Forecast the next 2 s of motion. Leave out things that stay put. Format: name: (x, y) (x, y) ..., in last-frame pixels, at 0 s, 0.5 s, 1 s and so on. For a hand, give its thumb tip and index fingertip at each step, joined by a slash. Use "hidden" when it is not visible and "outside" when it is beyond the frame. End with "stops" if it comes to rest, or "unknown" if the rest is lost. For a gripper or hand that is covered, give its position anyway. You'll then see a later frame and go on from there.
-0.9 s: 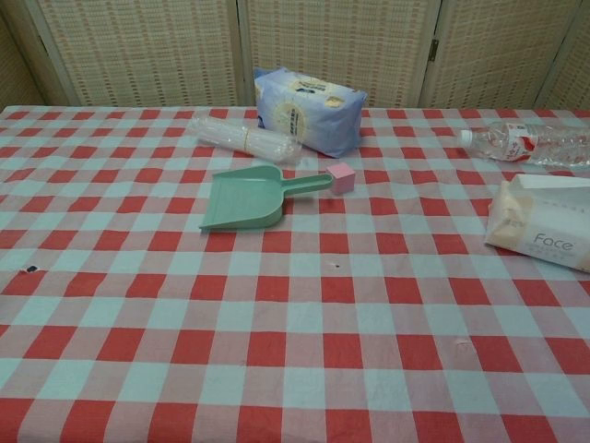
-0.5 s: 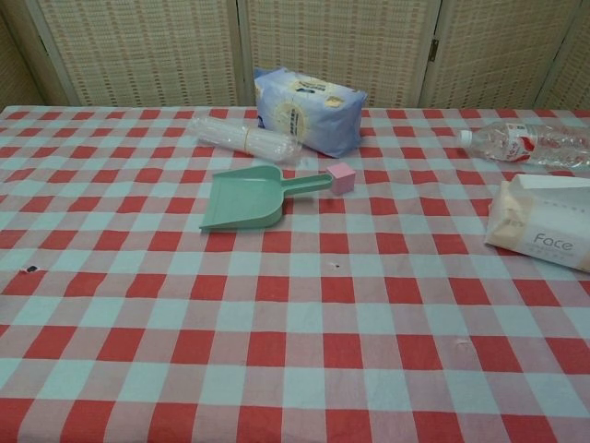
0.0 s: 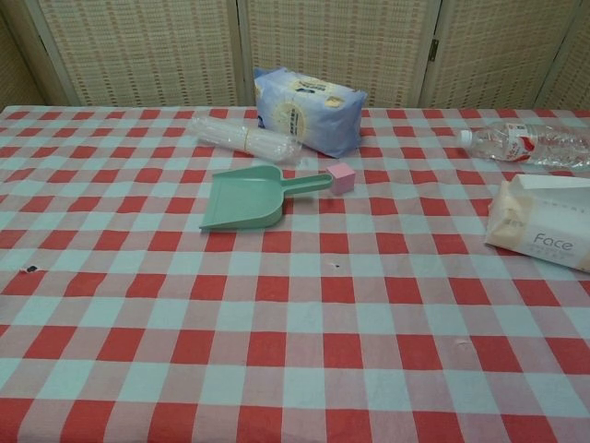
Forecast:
white tissue sheet: (559, 183) (559, 183) (565, 174) (565, 136) (584, 88)
black robot hand: outside (574, 206)/(554, 161) (583, 163)/(564, 146) (586, 98)/(572, 93) outside

